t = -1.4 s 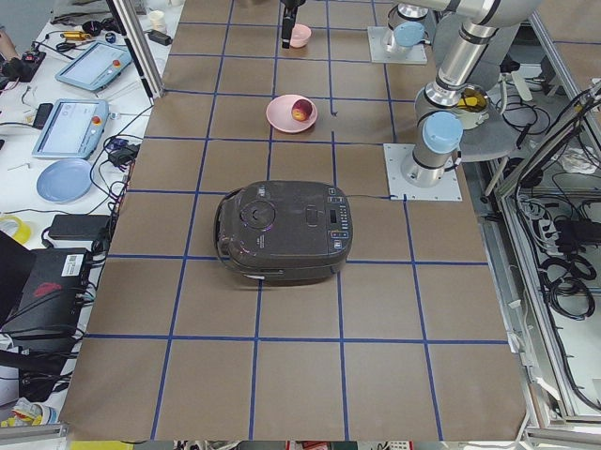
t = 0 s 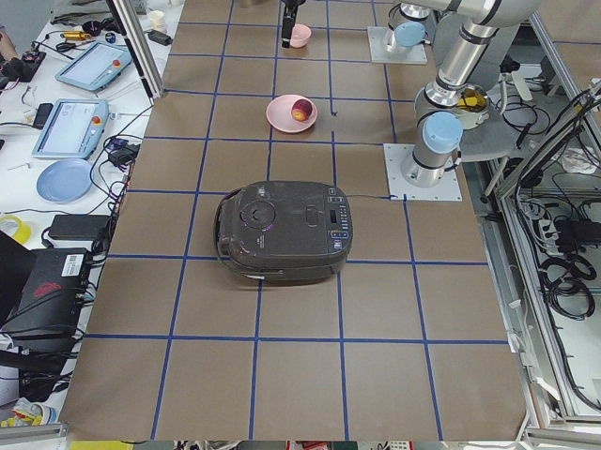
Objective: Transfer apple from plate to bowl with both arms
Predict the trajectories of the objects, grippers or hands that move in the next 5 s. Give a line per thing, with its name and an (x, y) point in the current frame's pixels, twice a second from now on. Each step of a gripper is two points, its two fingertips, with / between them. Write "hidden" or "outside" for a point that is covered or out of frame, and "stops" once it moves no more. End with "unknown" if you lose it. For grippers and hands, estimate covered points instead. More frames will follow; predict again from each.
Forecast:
red apple: (301, 110) (301, 110) (301, 110) (301, 110) (301, 110) (301, 110) (301, 110) (298, 106) (295, 101) (293, 95) (293, 86)
small pink bowl: (298, 36) (298, 36) (298, 36) hidden hidden hidden hidden hidden hidden (287, 41) (292, 54)
right gripper: (285, 49)/(285, 44) (286, 49)/(286, 44) (288, 53)/(288, 48) (294, 68)/(294, 62) (300, 82)/(300, 75) (303, 96)/(303, 88) (299, 111)/(300, 102) (295, 109)/(296, 100) (290, 105)/(291, 97) (288, 100)/(289, 91) (290, 91)/(291, 83)
left gripper: outside outside outside outside outside (298, 27)/(298, 22) (296, 31)/(296, 27) (292, 32)/(292, 27) (287, 31)/(287, 27) (286, 35)/(286, 31) (291, 45)/(291, 41)

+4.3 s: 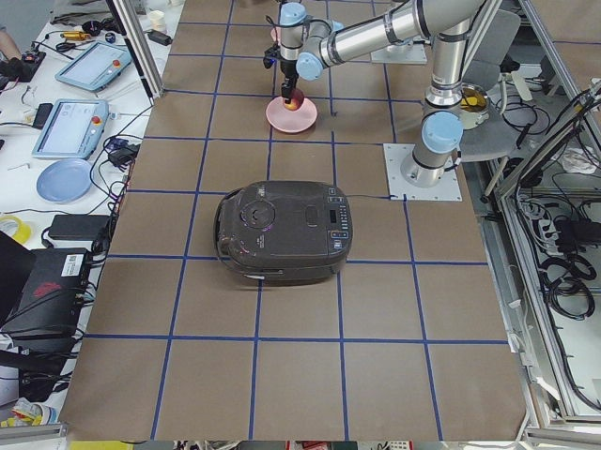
red apple: (293, 98) (293, 90) (293, 81) (293, 72) (302, 61) (304, 65) (304, 69) stops
small pink bowl: (285, 37) (290, 49) (296, 61) (301, 73) stops
right gripper: (287, 103)/(288, 95) (289, 94)/(290, 86) (291, 85)/(292, 78) (293, 76)/(294, 69) (304, 66)/(304, 58) (307, 69)/(307, 61) (305, 67)/(305, 59) (299, 54)/(299, 47) (294, 42)/(294, 35) (294, 32)/(294, 26) (291, 33)/(291, 27)
left gripper: (285, 31)/(285, 27) (289, 41)/(289, 37) (294, 51)/(294, 47) (299, 61)/(299, 57) (291, 44)/(291, 40) (287, 27)/(287, 22) (285, 17)/(285, 12) outside outside outside outside

